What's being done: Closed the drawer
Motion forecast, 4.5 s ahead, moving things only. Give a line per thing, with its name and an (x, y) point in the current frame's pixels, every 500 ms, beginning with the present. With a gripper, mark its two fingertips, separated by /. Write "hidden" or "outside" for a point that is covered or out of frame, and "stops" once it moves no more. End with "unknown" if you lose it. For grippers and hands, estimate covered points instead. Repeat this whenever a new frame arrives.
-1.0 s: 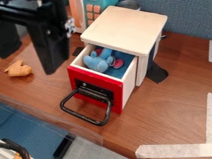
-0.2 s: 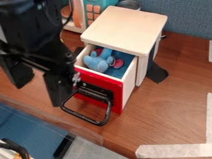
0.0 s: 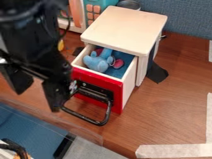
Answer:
red-fronted wooden drawer with black handle: (103, 77) (103, 77) (103, 77) (103, 77) (103, 77) (106, 74) (108, 71) (111, 68) (114, 62) (118, 56)
black robot gripper: (20, 94)/(55, 112) (24, 117)/(54, 134) (35, 129)/(63, 146) (46, 134)/(72, 150) (50, 133)/(76, 147) (58, 127)/(83, 141) (65, 122)/(90, 135) (72, 116)/(97, 129) (79, 110)/(103, 120) (85, 103)/(109, 112)

